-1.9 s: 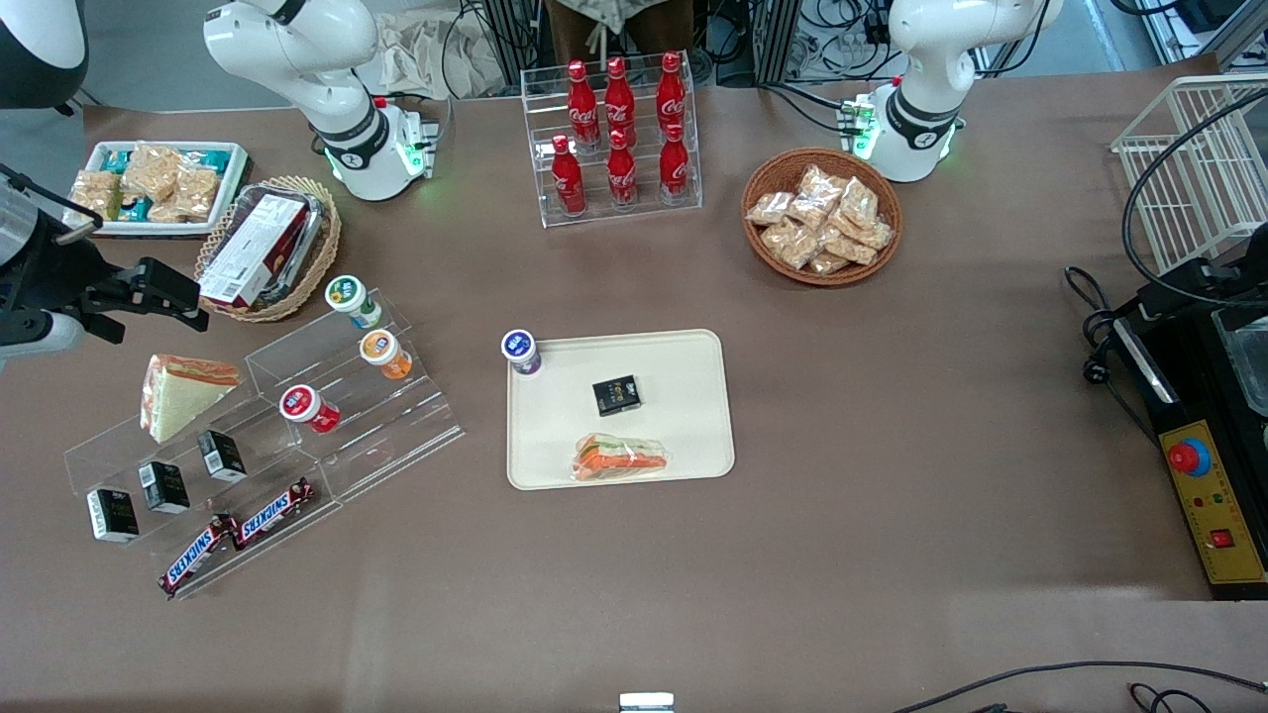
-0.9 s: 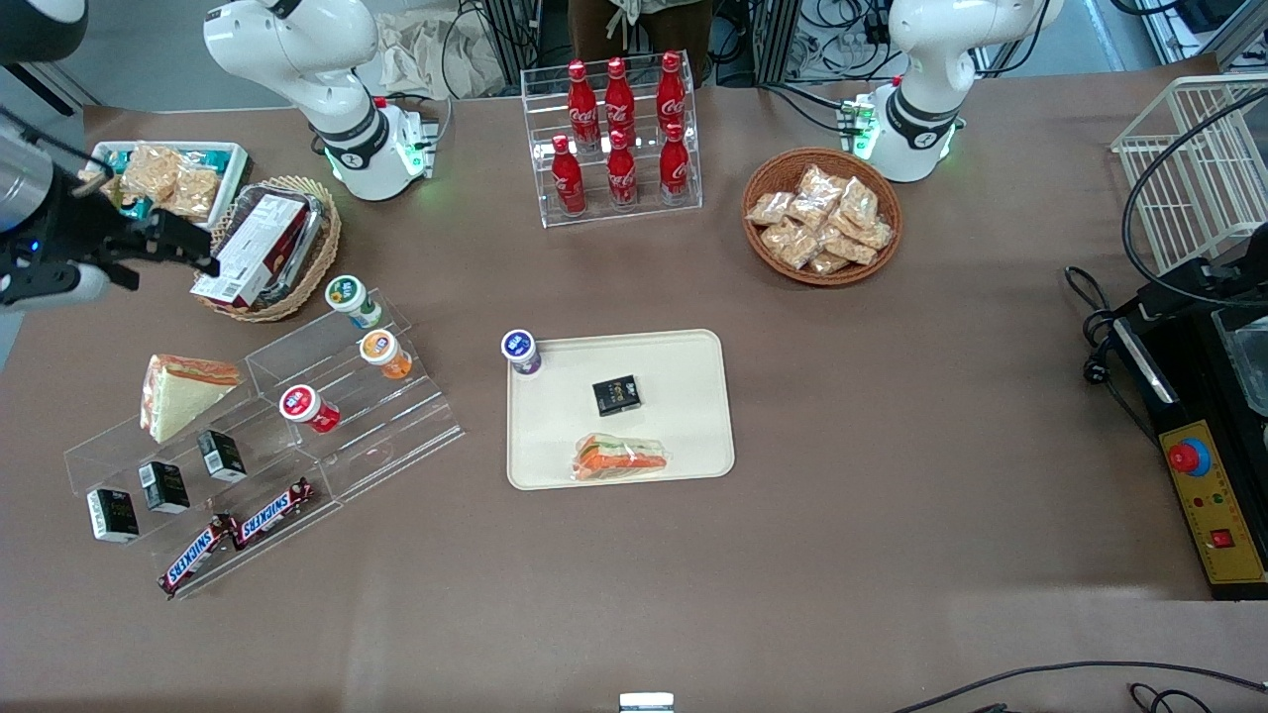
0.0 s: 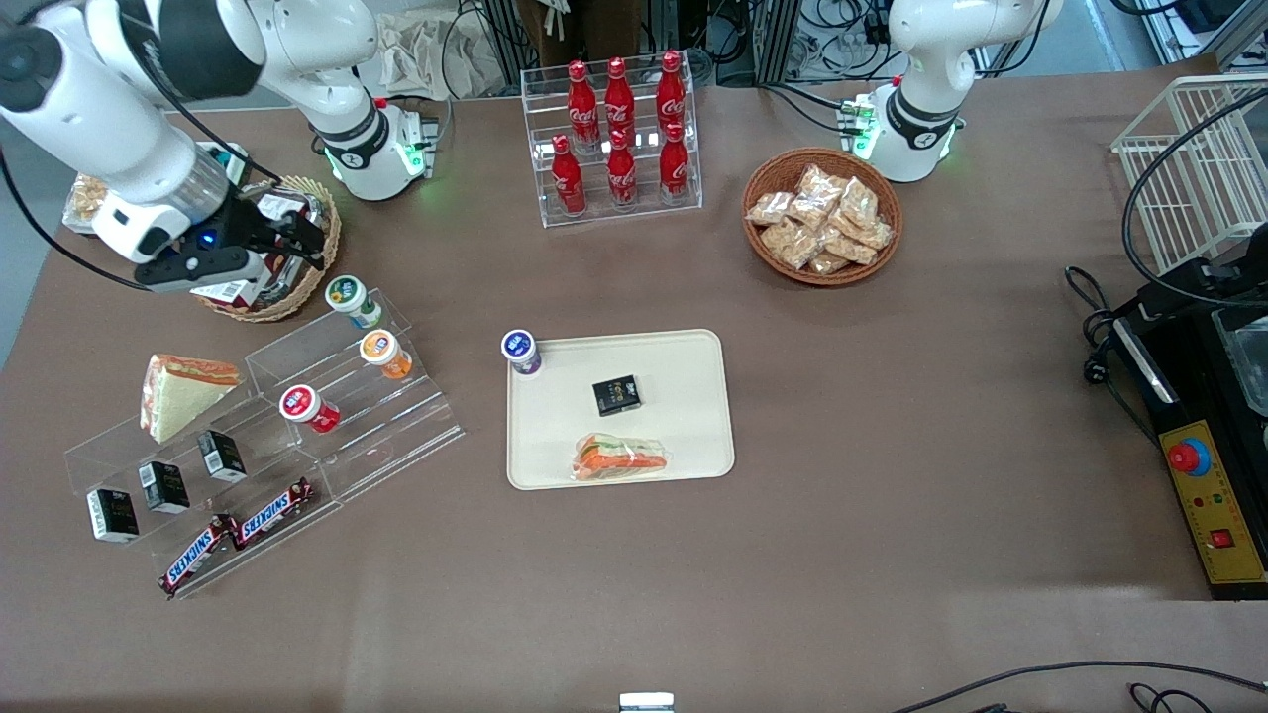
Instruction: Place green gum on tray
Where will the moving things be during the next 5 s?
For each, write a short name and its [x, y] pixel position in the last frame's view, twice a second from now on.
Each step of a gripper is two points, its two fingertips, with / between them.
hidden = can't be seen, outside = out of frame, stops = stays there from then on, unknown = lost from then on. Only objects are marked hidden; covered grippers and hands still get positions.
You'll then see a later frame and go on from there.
green gum bottle: [353, 301] [353, 301] [353, 301] [353, 301] [353, 301] [353, 301] [353, 301] [353, 301] [353, 302] [352, 300] [323, 271]
gripper: [260, 278]/[321, 266] [296, 302]/[352, 294] [327, 297]/[382, 291] [327, 298]/[381, 293] [325, 296]/[379, 291] [309, 282]/[366, 276] [312, 286]/[368, 281] [320, 291]/[374, 286] [333, 297]/[373, 294] [336, 298]/[369, 295] [302, 268]/[340, 264]

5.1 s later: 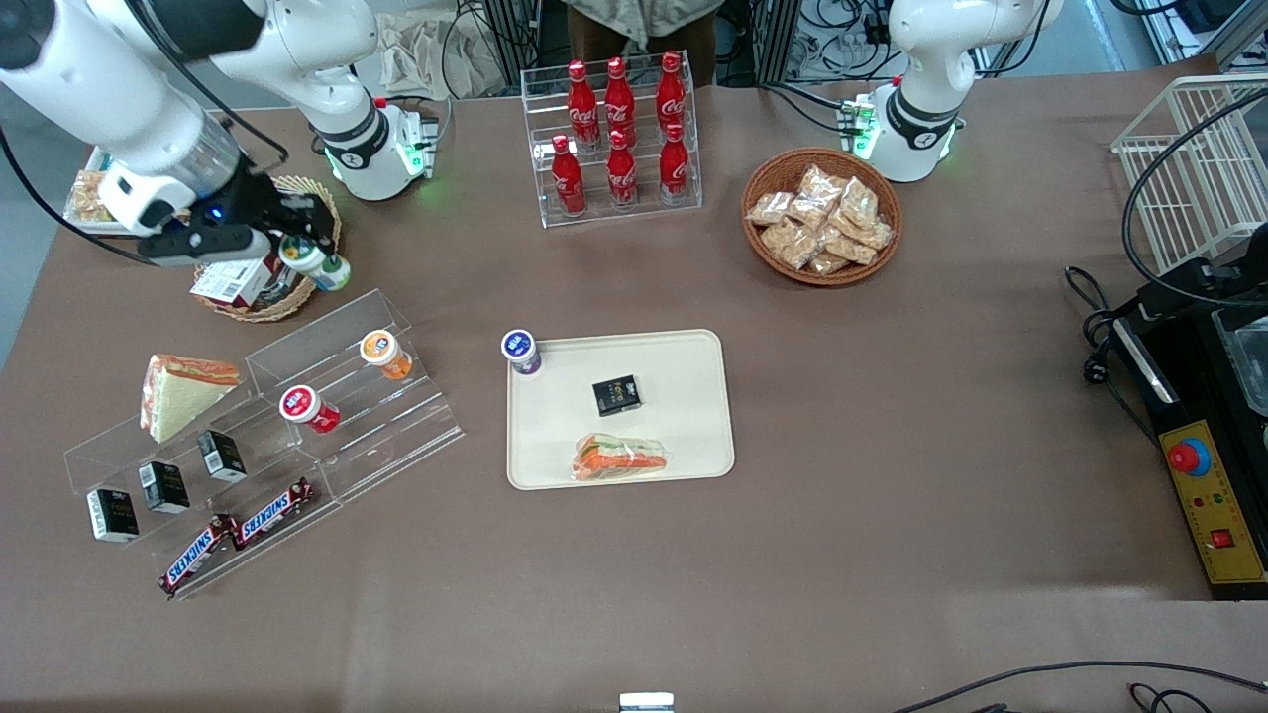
green gum bottle: [315, 263] [382, 240] [489, 296] [533, 349] [545, 373] [547, 385] stops
gripper: [293, 252]/[332, 248] [357, 227]/[398, 227] [473, 280]/[510, 287] [529, 338]/[562, 347] [535, 365]/[565, 374] [537, 375]/[568, 385] [528, 372]/[573, 386] [528, 373]/[573, 388] [523, 353]/[573, 367] [473, 311]/[535, 320] [268, 312]/[336, 310]

